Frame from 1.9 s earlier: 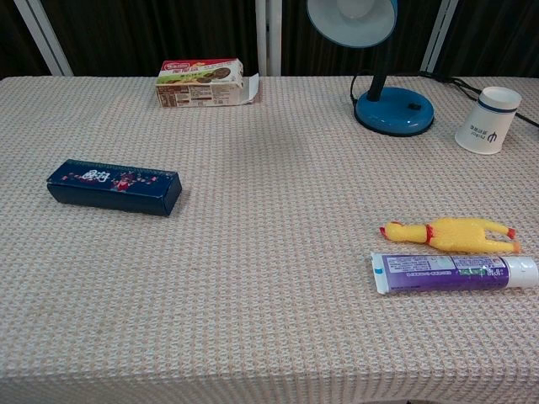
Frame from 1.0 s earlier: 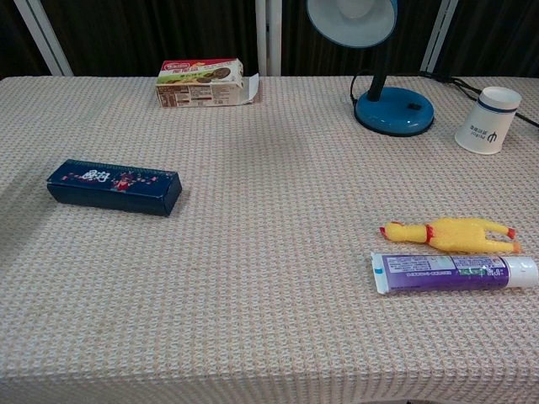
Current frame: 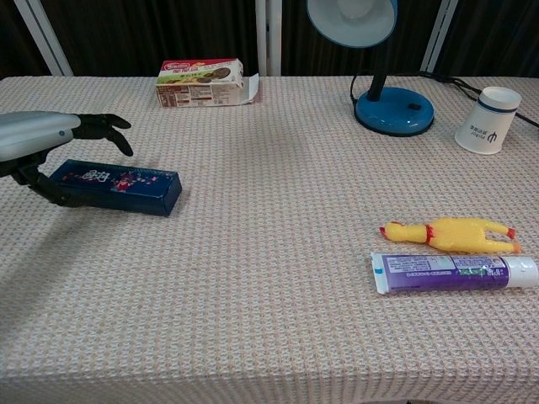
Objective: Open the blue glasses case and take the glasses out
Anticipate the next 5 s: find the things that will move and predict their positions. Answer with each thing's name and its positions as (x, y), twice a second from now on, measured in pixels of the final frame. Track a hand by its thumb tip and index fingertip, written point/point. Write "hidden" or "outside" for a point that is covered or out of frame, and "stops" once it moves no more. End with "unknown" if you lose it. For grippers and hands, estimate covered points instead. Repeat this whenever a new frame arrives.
blue glasses case: (115, 188) (115, 187) (115, 189) (121, 193) (129, 194) (129, 191) (131, 187) (132, 187) (132, 188) (128, 190) (104, 213)
five-fingered robot hand: (94, 197)/(131, 155) (104, 192)/(132, 163) (107, 194)/(130, 168) (114, 196)/(137, 172) (122, 190)/(145, 171) (127, 165)/(155, 147) (125, 113)/(146, 56) (82, 157)/(115, 129) (42, 195)/(87, 165) (31, 214)/(68, 197) (43, 241)/(57, 242)

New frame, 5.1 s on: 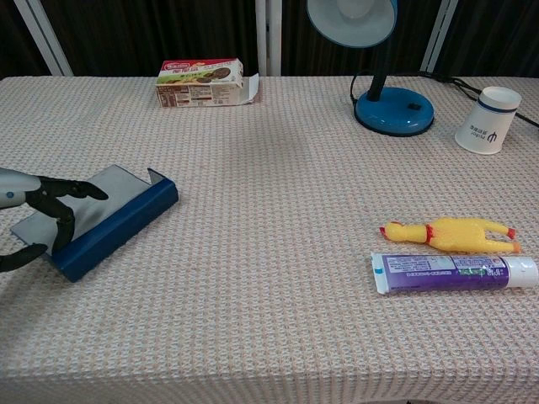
blue glasses case: (99, 219) (136, 230) (152, 235) (152, 235) (147, 235) (122, 239) (100, 250) (91, 264) (93, 272) stops
thin-framed glasses: hidden (180, 229) (180, 229) (180, 229) (176, 228) (155, 223) (126, 220) (104, 230) (99, 237) stops
five-fingered robot hand: (46, 247)/(56, 252) (117, 239)/(127, 251) (172, 204)/(194, 213) (209, 194)/(236, 198) (206, 190)/(225, 198) (165, 172)/(180, 187) (111, 167)/(121, 186) (74, 179)/(74, 202) (72, 185)/(69, 200) (79, 182)/(115, 156) (97, 225)/(123, 198)

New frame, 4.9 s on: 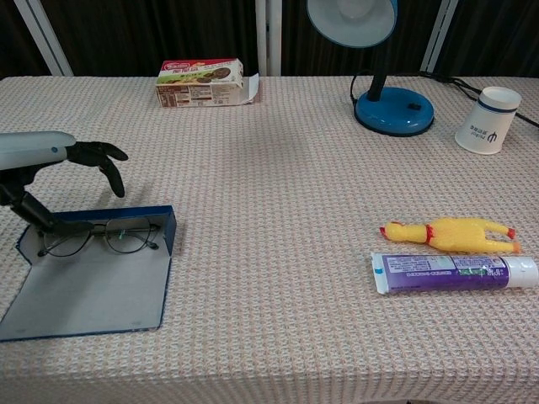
blue glasses case: (93, 272) (93, 272) (93, 268) (94, 267) (106, 238) (117, 197) (133, 174) (140, 164) stops
thin-framed glasses: (99, 237) (99, 237) (100, 233) (101, 231) (108, 207) (114, 179) (127, 184) (131, 182) stops
five-fingered robot hand: (93, 226)/(121, 196) (111, 225)/(129, 204) (116, 218)/(126, 203) (119, 216)/(125, 205) (122, 190)/(129, 179) (129, 159)/(134, 146) (144, 139)/(148, 125) (152, 136)/(163, 87) (151, 144)/(164, 78) (128, 189)/(142, 140) (126, 190)/(138, 159)

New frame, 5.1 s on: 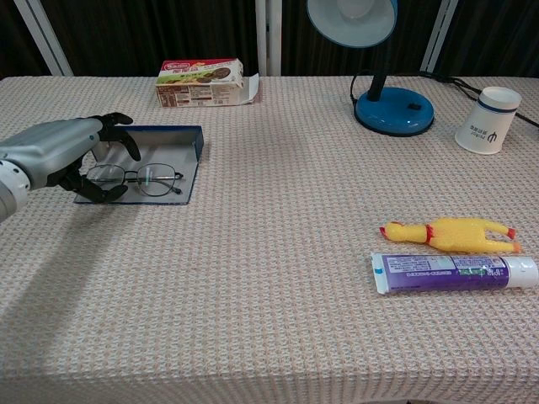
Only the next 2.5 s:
thin-framed glasses: (131, 180) (131, 180) (127, 191) (117, 183) (94, 190) (60, 236)
five-fingered robot hand: (127, 187)/(139, 160) (130, 193)/(133, 181) (129, 195)/(125, 191) (116, 178)/(113, 175) (93, 184)/(89, 181) (60, 229)/(56, 226)

